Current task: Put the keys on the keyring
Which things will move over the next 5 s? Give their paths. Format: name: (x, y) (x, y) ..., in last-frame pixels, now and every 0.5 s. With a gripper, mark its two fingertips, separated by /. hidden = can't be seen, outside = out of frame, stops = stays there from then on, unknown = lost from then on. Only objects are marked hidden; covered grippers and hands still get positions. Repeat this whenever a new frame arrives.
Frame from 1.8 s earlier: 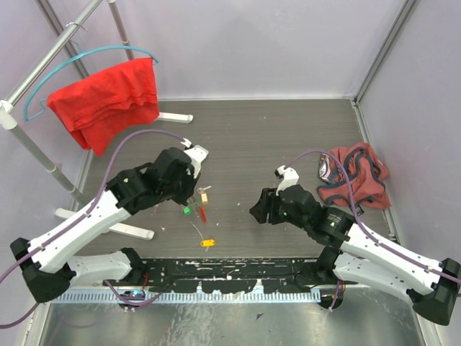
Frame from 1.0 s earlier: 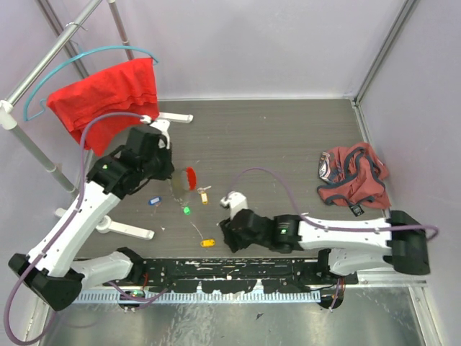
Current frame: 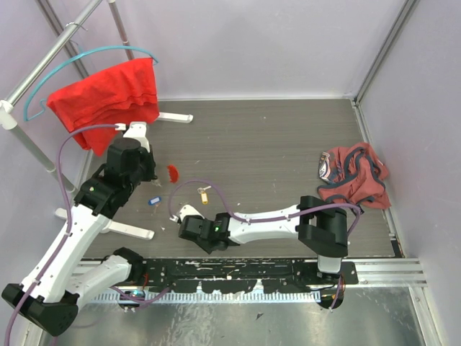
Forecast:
metal keyring holder with red grip: (165, 174) (164, 172) (162, 169) (171, 176) (184, 183) (192, 181) (216, 180) (232, 186) (227, 192) (227, 194) (228, 195)
key with yellow tag: hidden hidden hidden hidden (209, 202) (228, 200) (241, 194) (261, 188) (249, 193) (240, 191) (244, 184)
robot's left gripper: (153, 162)/(153, 162) (153, 162)/(153, 162) (154, 162)/(154, 162) (159, 165)/(159, 165) (178, 170)/(178, 170) (186, 168)/(186, 168) (210, 166)/(210, 166) (231, 166)/(231, 166) (233, 175)/(233, 175) (229, 176)/(229, 176) (228, 176)/(228, 176)
robot's right gripper: (208, 243)/(213, 237) (211, 243)/(215, 238) (212, 241)/(212, 240) (210, 233)/(210, 233) (214, 214)/(214, 214) (231, 196)/(231, 196) (242, 191)/(242, 191) (267, 178)/(267, 178) (249, 189)/(249, 189) (240, 187)/(240, 187) (240, 183)/(240, 183)

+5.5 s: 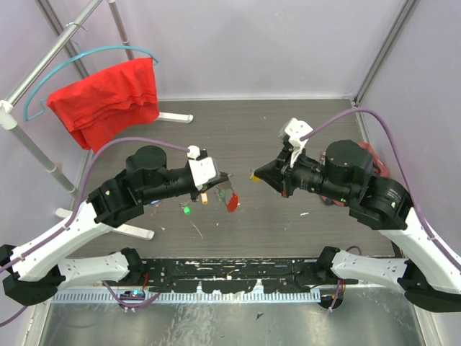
metal keyring holder with red grip: (227, 196) (231, 192) (231, 192) (215, 188) (195, 189) (177, 181) (166, 184) (162, 187) (159, 186) (160, 182) (162, 180)
key with yellow tag: (254, 177) (243, 203) (228, 233) stops
robot's left gripper: (228, 177)/(228, 177) (229, 177)/(229, 177) (227, 174)/(227, 174) (216, 166)/(216, 166) (192, 171)/(192, 171) (162, 164)/(162, 164) (156, 165)/(156, 165) (153, 164)/(153, 164) stops
robot's right gripper: (255, 171)/(255, 171) (243, 179)/(243, 179) (248, 181)/(249, 181) (258, 210)/(264, 207) (230, 232)/(238, 228) (200, 215)/(208, 212) (183, 203)/(189, 198) (191, 199)/(194, 191) (186, 204)/(186, 196) (182, 205)/(182, 197) (182, 208)/(182, 203)

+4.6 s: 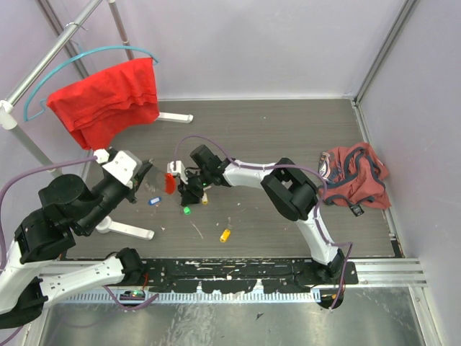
metal keyring holder with red grip: (160, 181) (162, 180) (164, 179) (162, 179) (172, 180) (208, 182) (241, 190) (237, 196) (233, 195) (236, 193) (237, 193)
key with green tag: (186, 210) (186, 210) (187, 210) (189, 206) (205, 186) (237, 183) (265, 188) (258, 190) (249, 185) (243, 183) (240, 183)
robot's left gripper: (152, 162)/(152, 162) (152, 162)/(152, 162) (152, 162)/(152, 162) (152, 162)/(152, 162) (161, 159)/(161, 159) (206, 157)/(206, 157) (240, 167)/(240, 167) (236, 175)/(236, 175) stops
robot's right gripper: (182, 206)/(182, 198) (181, 207)/(181, 203) (181, 204)/(181, 204) (187, 199)/(187, 199) (206, 179)/(206, 179) (239, 175)/(239, 175) (271, 178)/(271, 178) (261, 182)/(261, 182) (249, 177)/(249, 177) (245, 176)/(245, 176) (242, 175)/(242, 175)

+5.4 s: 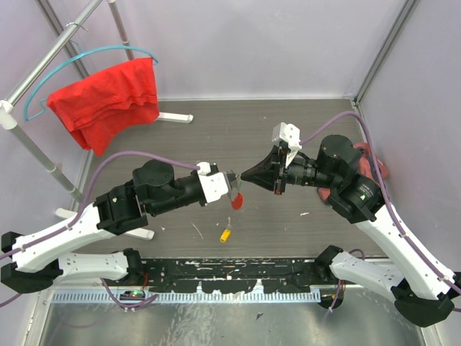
metal keyring holder with red grip: (236, 194) (235, 194) (235, 194) (239, 199) (241, 206) (243, 212) (240, 213) (247, 211) (254, 208) (246, 217) (237, 221)
key with green tag: (239, 183) (240, 181) (241, 181) (243, 187) (246, 195) (248, 203) (247, 202) (255, 202) (260, 201) (251, 208) (242, 213)
robot's left gripper: (236, 176)/(236, 176) (235, 176)/(235, 176) (235, 175)/(235, 175) (237, 178)/(237, 178) (241, 190)/(241, 190) (243, 194)/(243, 194) (243, 192)/(243, 192) (246, 186)/(248, 195) (248, 187)/(250, 196) (237, 179)/(238, 186) (234, 191)/(234, 200)
robot's right gripper: (242, 175)/(242, 175) (243, 173)/(243, 173) (243, 172)/(244, 172) (249, 178)/(254, 166) (246, 187)/(248, 176) (245, 195)/(245, 186) (244, 193)/(244, 193) (252, 191)/(252, 191) (261, 193)/(261, 193) (252, 197)/(252, 197) (238, 202)/(238, 202)

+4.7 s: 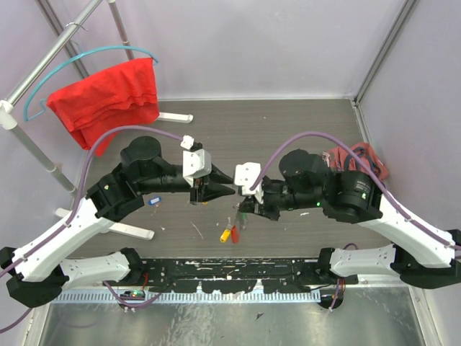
metal keyring holder with red grip: (237, 226) (238, 216) (229, 218) (227, 218) (225, 214) (226, 213) (224, 212) (220, 213) (220, 213) (219, 211) (217, 206)
key with green tag: (243, 216) (241, 210) (236, 208) (233, 207) (232, 199) (226, 201) (225, 199) (222, 198) (225, 202) (225, 200) (224, 198)
robot's left gripper: (235, 183)/(236, 191) (235, 195)/(234, 204) (236, 198)/(236, 201) (234, 196)/(234, 196) (228, 190)/(228, 190) (224, 189)/(224, 189) (223, 187)/(223, 187) stops
robot's right gripper: (240, 207)/(240, 207) (238, 201)/(238, 201) (237, 201)/(237, 201) (238, 203)/(241, 190) (248, 198)/(254, 189) (230, 190)/(234, 182) (228, 190)/(230, 185) (223, 194)/(225, 189) (223, 195)/(226, 187) (226, 191)/(227, 190) (225, 190)/(226, 189)

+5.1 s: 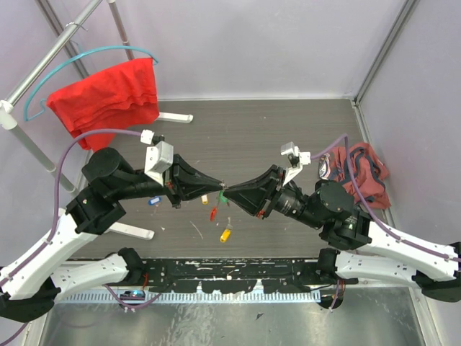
metal keyring holder with red grip: (216, 205) (221, 206) (222, 207) (221, 209) (221, 210) (223, 213) (228, 215) (239, 215) (232, 221) (229, 226) (229, 226)
key with green tag: (223, 197) (225, 196) (227, 197) (228, 200) (229, 202) (230, 202) (235, 205) (246, 208) (240, 214) (238, 217) (236, 217)
robot's left gripper: (223, 185)/(223, 185) (224, 183)/(224, 183) (226, 184)/(226, 184) (227, 185)/(227, 185) (228, 186)/(228, 186) (229, 187)/(229, 187) (228, 188)/(228, 195) (227, 181)/(228, 195) (231, 188)/(230, 203) (235, 196)/(234, 207) (235, 204)/(235, 205)
robot's right gripper: (224, 191)/(225, 189) (233, 191)/(237, 182) (235, 191)/(238, 181) (228, 196)/(230, 187) (228, 194)/(229, 188) (229, 191)/(229, 191) (235, 192)/(235, 192) (242, 200)/(242, 200) (240, 204)/(240, 204) (238, 207)/(238, 207) (237, 207)/(237, 207)

